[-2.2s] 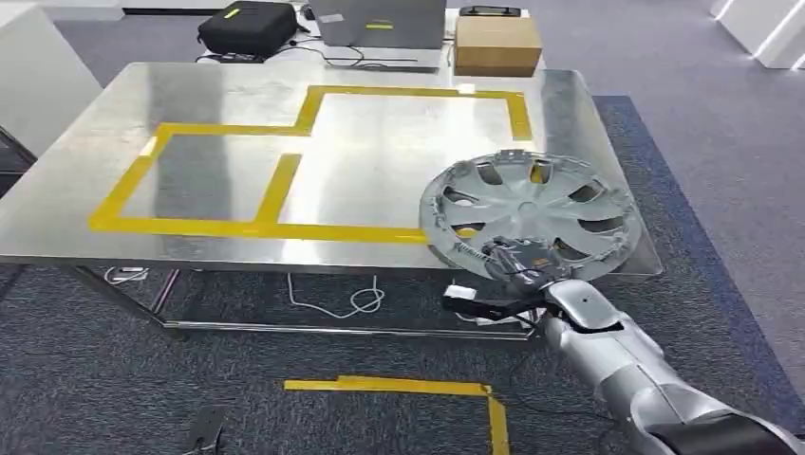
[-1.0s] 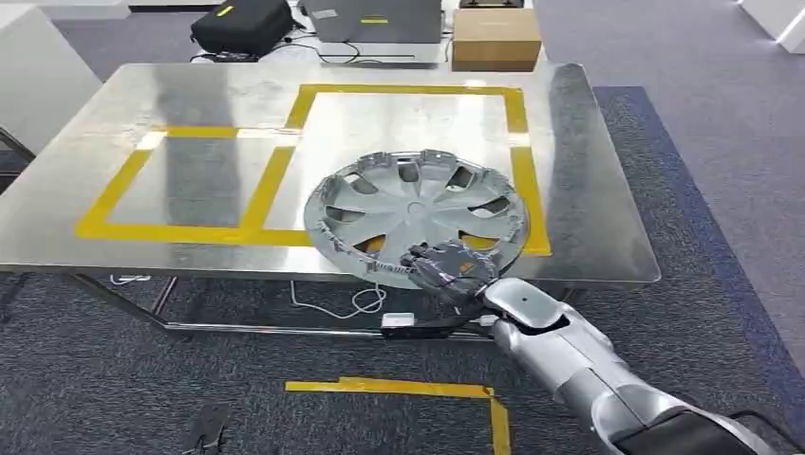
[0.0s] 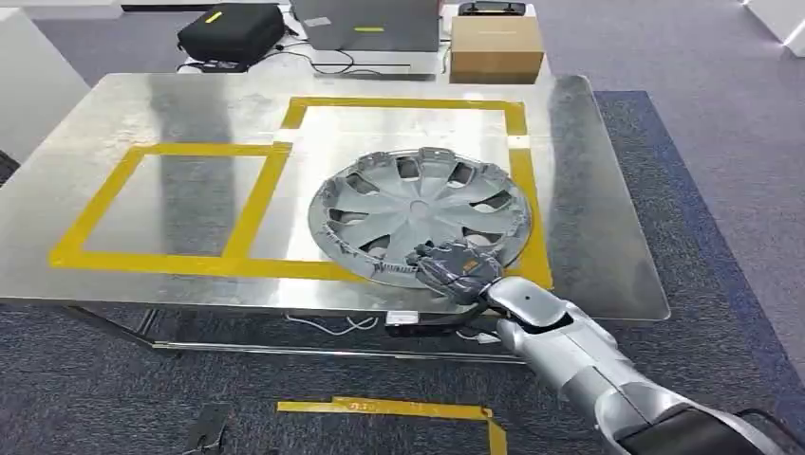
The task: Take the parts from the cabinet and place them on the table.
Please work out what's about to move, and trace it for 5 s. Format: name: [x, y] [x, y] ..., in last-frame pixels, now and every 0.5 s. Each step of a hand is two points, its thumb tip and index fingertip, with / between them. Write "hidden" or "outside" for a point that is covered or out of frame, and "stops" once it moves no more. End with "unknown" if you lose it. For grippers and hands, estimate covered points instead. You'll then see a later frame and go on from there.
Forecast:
grey plastic hubcap: [420, 219] [434, 218] [438, 217] [446, 217] [442, 207] [439, 193] [445, 171] [448, 155] [433, 133] [444, 112] [490, 101]
right robot hand: [420, 275]/[409, 258] [430, 277]/[420, 258] [442, 282]/[433, 257] [444, 296]/[437, 246] [431, 295]/[423, 237] [420, 294]/[411, 230] [466, 314]/[466, 249] [579, 356]/[596, 296] outside outside outside

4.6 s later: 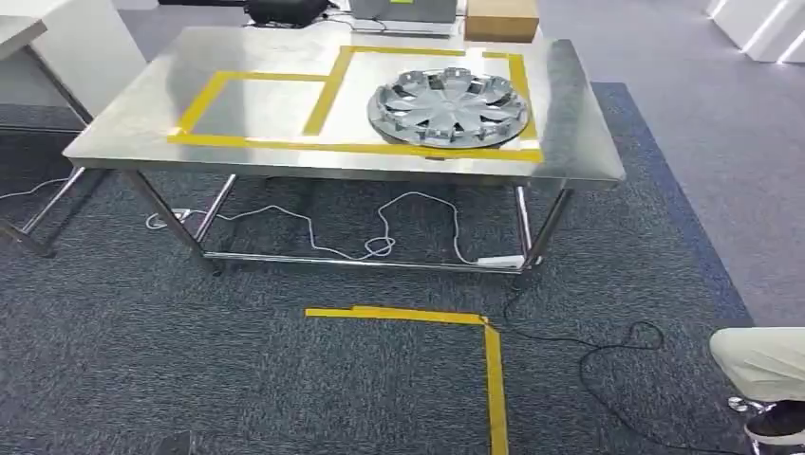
grey plastic hubcap: [448, 108] [500, 99] [568, 99] [659, 112] [737, 131] [792, 157] hidden hidden hidden hidden hidden

